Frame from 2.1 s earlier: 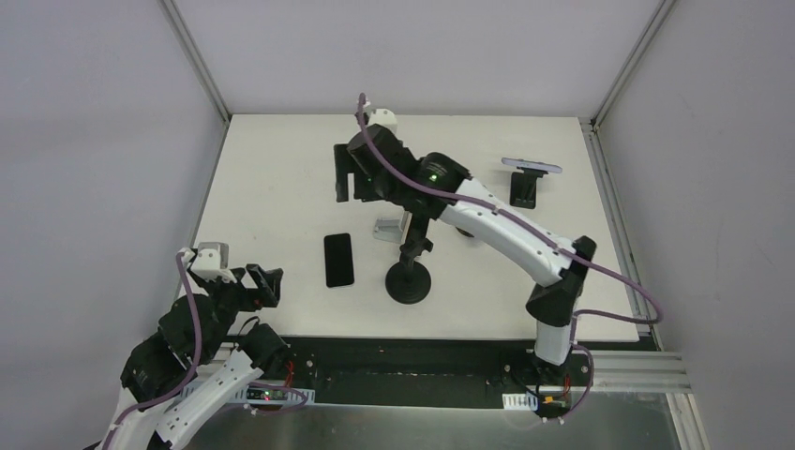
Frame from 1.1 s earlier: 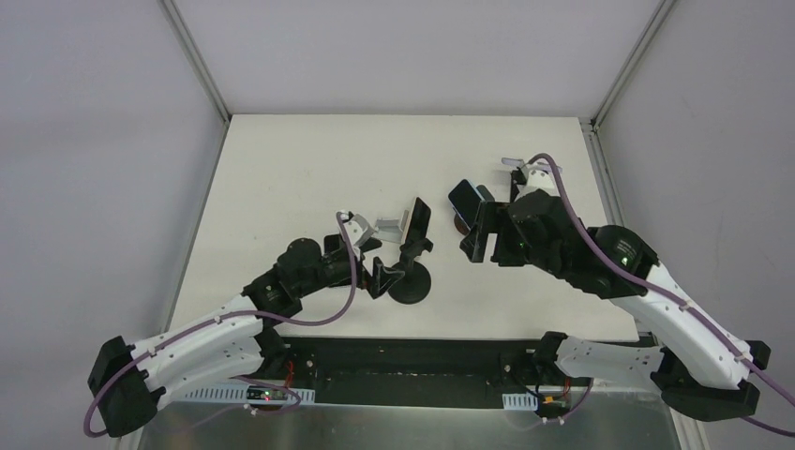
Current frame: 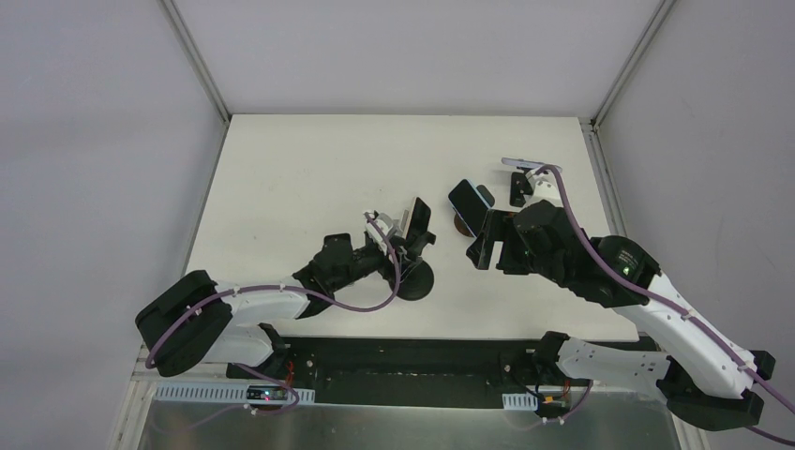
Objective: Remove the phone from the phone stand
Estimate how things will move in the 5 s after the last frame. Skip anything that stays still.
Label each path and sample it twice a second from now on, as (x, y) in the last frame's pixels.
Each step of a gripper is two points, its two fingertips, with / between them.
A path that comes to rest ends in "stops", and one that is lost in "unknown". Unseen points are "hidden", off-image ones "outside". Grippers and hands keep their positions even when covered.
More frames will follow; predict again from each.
black round-base clamp stand: (414, 266) (414, 264) (365, 234) (309, 202) (262, 194) (263, 191) stops
robot's left gripper: (406, 239)/(421, 255) (416, 242)/(421, 248) (396, 225)/(401, 230) (296, 177)/(303, 178) (244, 167)/(251, 165) (246, 167)/(253, 165) (227, 174)/(258, 164) (221, 195)/(255, 176) (254, 243)/(285, 225) (271, 254)/(300, 239) (275, 256)/(305, 243)
robot's right gripper: (470, 250)/(504, 252) (470, 252)/(503, 254) (471, 252)/(504, 255) (468, 254)/(501, 257) (463, 259)/(496, 260) (462, 262)/(495, 263) (461, 263)/(494, 265) (462, 256)/(499, 259) (463, 241)/(500, 230) (418, 226)/(453, 225) (402, 236)/(431, 253)

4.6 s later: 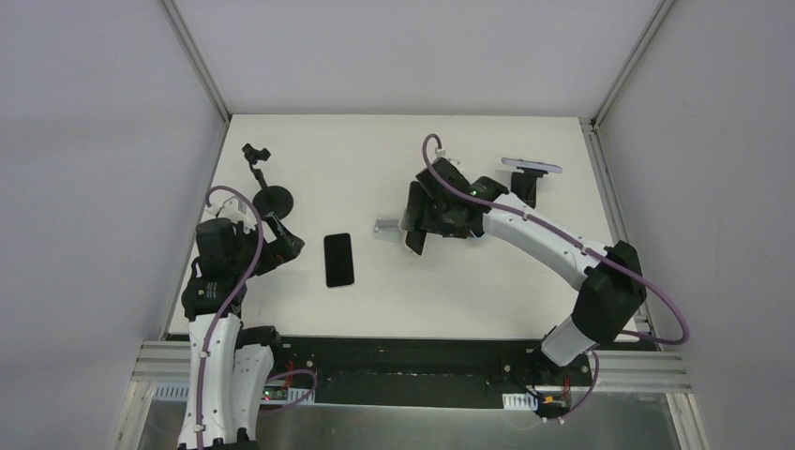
phone in cream case: (417, 226) (417, 226) (417, 226) (418, 226) (418, 226) (420, 227) (412, 226) (411, 232) (414, 242) stops
robot's right gripper: (408, 228)/(443, 233) (403, 232)/(430, 251) (399, 229)/(423, 249) (398, 236)/(423, 253) (398, 237)/(421, 254) (402, 239)/(421, 253) (407, 234)/(427, 246) (413, 231)/(421, 236) (410, 229)/(431, 240) (403, 242)/(429, 254) (399, 248)/(425, 258)

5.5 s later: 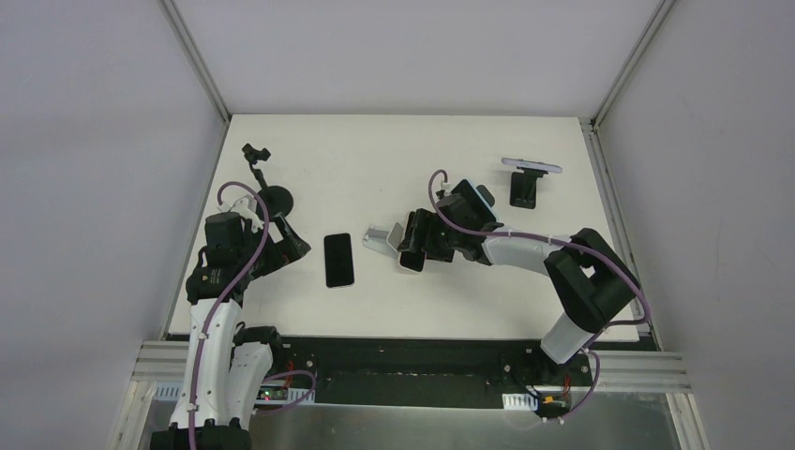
silver phone stand: (386, 241) (386, 241) (386, 241) (386, 241) (387, 240) (388, 239) (387, 235) (379, 219) (371, 210) stops
phone in cream case: (412, 242) (417, 242) (417, 238) (414, 256) (406, 276) (400, 285) (397, 273) (394, 247) (390, 239) (390, 251) (390, 263)
robot's right gripper: (400, 248)/(423, 255) (406, 246)/(428, 252) (408, 243)/(430, 249) (403, 260)/(424, 264) (397, 290)/(421, 292) (388, 293)/(414, 296) (385, 278)/(410, 283) (383, 253)/(408, 255) (378, 246)/(403, 247) (384, 271)/(407, 268) (375, 263)/(403, 257)

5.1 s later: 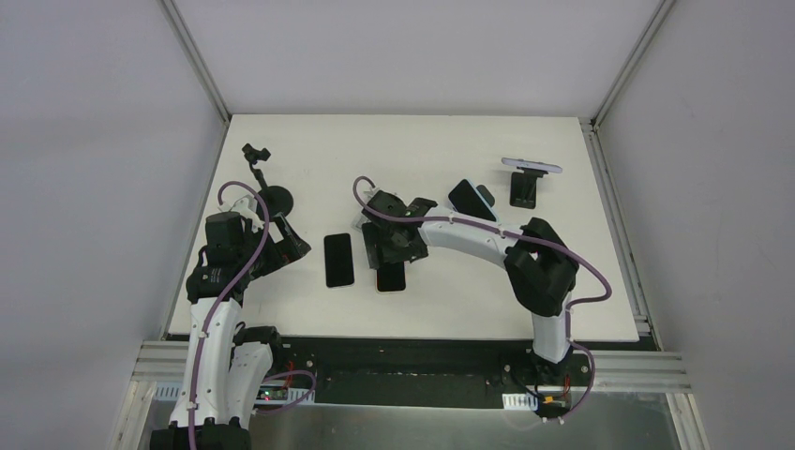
phone in cream case: (390, 266) (390, 266) (391, 266) (390, 263) (386, 255) (382, 247) (376, 255) stops
robot's right gripper: (377, 266)/(409, 259) (377, 264)/(412, 264) (375, 266)/(409, 265) (379, 268)/(406, 264) (372, 246)/(398, 242) (370, 248)/(396, 244) (362, 260)/(391, 255) (370, 254)/(404, 246) (434, 220)/(468, 204) (467, 224)/(494, 202) (472, 235)/(496, 212)

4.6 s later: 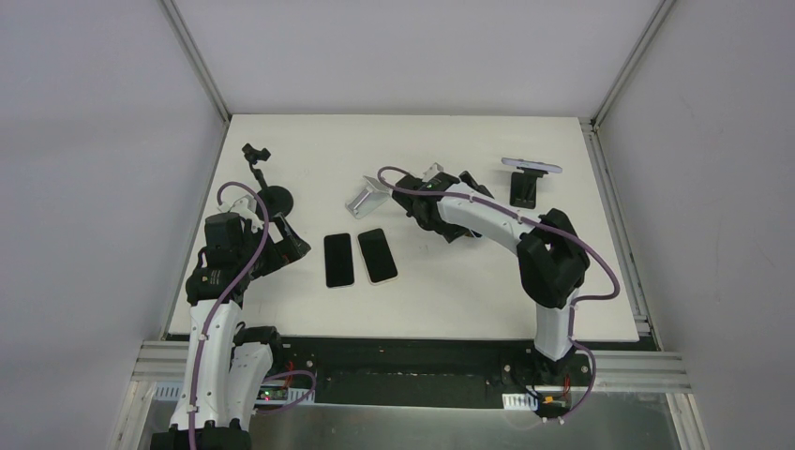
phone in light blue case: (472, 208) (472, 208) (472, 208) (472, 208) (472, 208) (472, 208) (472, 208) (462, 208) (449, 209) (436, 210) (430, 228)
robot's right gripper: (470, 227)/(496, 205) (472, 234)/(496, 212) (473, 231)/(496, 208) (474, 233)/(497, 210) (476, 234)/(498, 211) (477, 232)/(499, 210) (477, 232)/(497, 213) (481, 233)/(500, 213) (479, 222)/(499, 203) (446, 221)/(471, 205) (423, 254)/(450, 243)

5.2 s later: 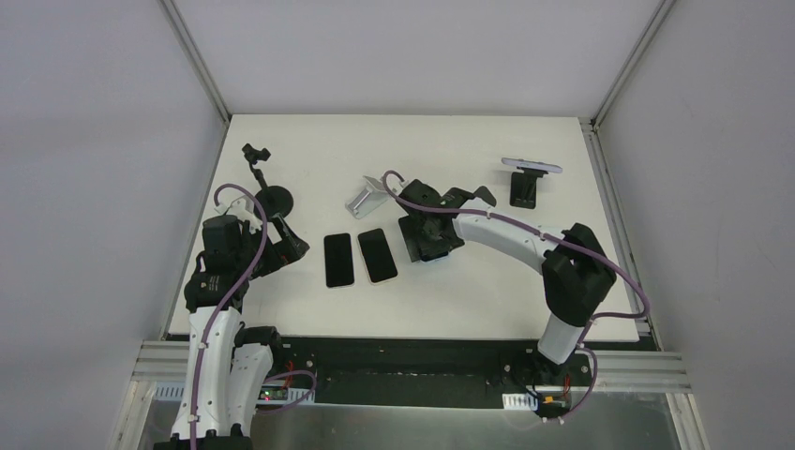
phone in light blue case: (429, 236) (421, 242) (417, 241) (414, 243) stops
robot's right gripper: (419, 258)/(447, 249) (413, 261)/(439, 252) (408, 260)/(434, 250) (407, 265)/(432, 255) (406, 267)/(431, 256) (404, 268)/(433, 256) (425, 229)/(458, 223) (522, 165)/(551, 188) (566, 156)/(571, 190) (561, 160)/(559, 190) (560, 161)/(558, 185)

